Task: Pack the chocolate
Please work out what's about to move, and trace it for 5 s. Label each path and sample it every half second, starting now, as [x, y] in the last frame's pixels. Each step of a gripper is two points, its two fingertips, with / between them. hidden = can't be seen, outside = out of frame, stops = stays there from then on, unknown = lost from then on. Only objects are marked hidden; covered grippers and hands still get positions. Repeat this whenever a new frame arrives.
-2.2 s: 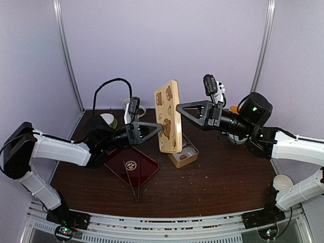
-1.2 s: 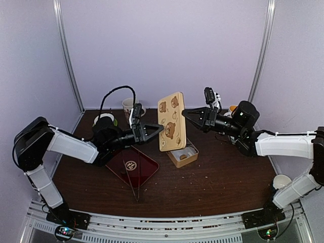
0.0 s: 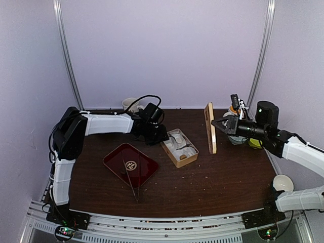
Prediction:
yellow tin lid with bear pictures: [210, 128] [216, 131] [219, 138] [219, 142] [206, 145] [195, 149] [193, 157] [198, 162] [199, 165] [199, 170] [206, 174]
yellow tin box of chocolates: [179, 148] [178, 153] [180, 162] [184, 173] stops
robot's left gripper: [160, 142]/[169, 139] [166, 146]/[168, 146] [168, 154]/[170, 154] [166, 169]/[172, 168] [155, 157]/[164, 154] [145, 157]/[158, 155] [152, 159]/[165, 158] [159, 160]/[172, 160] [167, 162]/[179, 162] [176, 158]/[188, 158] [177, 162]/[189, 162]
robot's right gripper: [212, 122]/[212, 122] [218, 125]/[218, 125] [222, 133]/[222, 133] [223, 137]/[223, 137] [213, 138]/[213, 138] [196, 141]/[196, 141] [196, 150]/[197, 150] [207, 152]/[207, 152] [208, 160]/[210, 163] [206, 168]/[208, 170] [203, 167]/[206, 169]

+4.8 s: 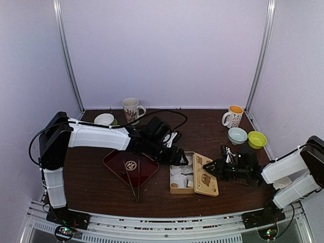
yellow tin lid with bear pictures: [206, 174] [206, 174] [206, 174] [205, 174] [202, 174] [203, 174] [203, 173] [203, 173] [198, 173] [193, 173] [190, 173]
robot's left gripper: [176, 163]/[188, 163] [182, 163]/[193, 162] [182, 167]/[194, 167] [184, 169]/[195, 168] [188, 170]/[196, 169] [190, 170]/[194, 170] [189, 170]/[193, 170] [187, 169]/[191, 169] [173, 162]/[183, 162] [162, 164]/[174, 163] [166, 165]/[177, 164]
robot's right gripper: [204, 167]/[206, 169] [204, 163]/[207, 166] [210, 163]/[218, 165] [210, 174]/[220, 178] [204, 172]/[211, 176] [201, 169]/[207, 173] [206, 170]/[215, 174] [203, 173]/[211, 177] [202, 174]/[209, 178] [196, 169]/[203, 173] [193, 170]/[200, 173]

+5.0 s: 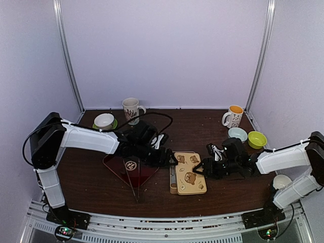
yellow tin lid with bear pictures: [190, 173] [186, 173] [184, 175] [184, 175] [183, 176] [183, 176] [183, 171] [183, 168] stops
robot's left gripper: [166, 165]/[177, 163] [169, 167]/[176, 166] [170, 165]/[174, 165] [169, 165]/[173, 165] [169, 165]/[174, 164] [168, 165]/[173, 165] [168, 163]/[176, 162] [167, 161]/[178, 160] [167, 161]/[178, 160] [164, 166]/[175, 165] [161, 164]/[171, 164]
robot's right gripper: [193, 170]/[200, 173] [188, 170]/[197, 172] [188, 171]/[198, 172] [195, 170]/[209, 167] [194, 195]/[209, 183] [190, 198]/[206, 183] [190, 193]/[207, 180] [188, 190]/[205, 178] [188, 187]/[204, 176] [190, 185]/[206, 175] [194, 171]/[206, 168]

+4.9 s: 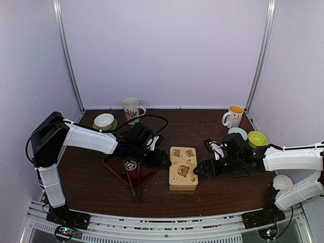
yellow tin lid with bear pictures: [183, 166] [183, 166] [183, 166] [184, 166] [184, 166] [182, 171] [179, 176] stops
yellow tin box of chocolates: [183, 170] [183, 170] [183, 170] [183, 170] [183, 170] [182, 174] [179, 179] stops
robot's left gripper: [161, 165]/[171, 164] [163, 165]/[172, 164] [168, 164]/[174, 163] [169, 163]/[176, 162] [169, 163]/[176, 162] [173, 163]/[179, 163] [176, 164]/[182, 164] [179, 165]/[184, 165] [182, 164]/[187, 164] [176, 164]/[185, 165] [163, 162]/[163, 162]
robot's right gripper: [194, 171]/[207, 168] [193, 170]/[202, 170] [191, 169]/[200, 169] [191, 142]/[202, 142] [182, 145]/[190, 147] [189, 157]/[195, 158] [194, 166]/[197, 167] [197, 167]/[198, 168] [198, 168]/[200, 170] [201, 159]/[209, 161] [215, 175]/[215, 175]

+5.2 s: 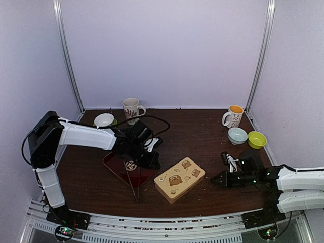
robot's left gripper: [159, 168]/[159, 168] [162, 180]/[162, 180] [168, 192]/[169, 192] [161, 174]/[161, 174] [166, 172]/[166, 172] [158, 165]/[158, 165] [168, 150]/[168, 150] [171, 160]/[171, 160] [177, 171]/[177, 171] [178, 182]/[178, 182] [175, 186]/[175, 186]
robot's right gripper: [211, 181]/[211, 181] [201, 179]/[201, 179] [194, 171]/[194, 171] [199, 171]/[199, 171] [198, 182]/[198, 182] [202, 164]/[202, 164] [188, 157]/[188, 157] [190, 164]/[190, 164] [194, 168]/[194, 168] [196, 173]/[196, 173] [196, 177]/[196, 177]

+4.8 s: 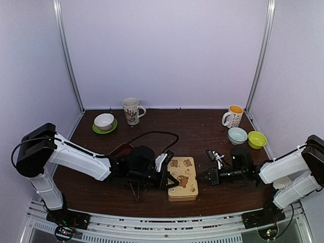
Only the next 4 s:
robot's left gripper: [177, 183]/[178, 183] [171, 186]/[171, 187] [170, 189]/[170, 189] [128, 153]/[145, 157] [80, 130]/[100, 132] [62, 139]/[82, 141] [64, 134]/[82, 136] [68, 130]/[86, 132] [66, 128]/[84, 129]
robot's right gripper: [196, 178]/[196, 178] [195, 185]/[195, 185] [195, 189]/[195, 189] [211, 160]/[211, 160] [228, 133]/[247, 131] [247, 131]/[265, 133] [244, 129]/[261, 130] stops

